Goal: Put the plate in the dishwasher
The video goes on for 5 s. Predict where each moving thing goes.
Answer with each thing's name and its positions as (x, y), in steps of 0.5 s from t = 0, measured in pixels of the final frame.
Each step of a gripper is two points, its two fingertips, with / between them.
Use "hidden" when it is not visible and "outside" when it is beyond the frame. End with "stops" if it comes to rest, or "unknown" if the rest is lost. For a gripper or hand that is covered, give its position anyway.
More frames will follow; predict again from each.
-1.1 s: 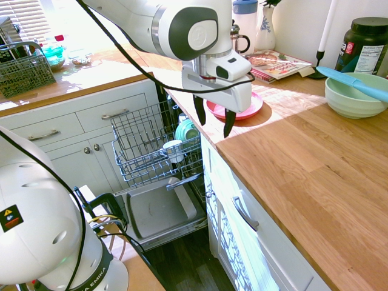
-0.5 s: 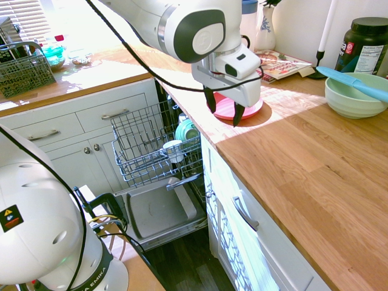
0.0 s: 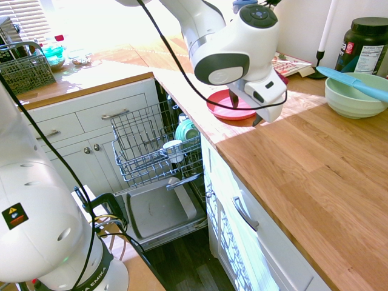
pink plastic plate: (235, 104) (234, 104) (231, 103) (226, 97) (221, 81) (203, 71) (135, 81) (145, 100) (155, 118) (155, 129) (155, 129)
robot gripper: (235, 109)/(253, 126) (240, 102)/(259, 119) (235, 106)/(249, 116) (236, 103)/(243, 109) (238, 82)/(242, 86) (224, 66)/(226, 68) (148, 63)/(152, 65) (145, 82)/(149, 81) (150, 99)/(154, 99) (150, 111)/(153, 110) (149, 110)/(153, 109)

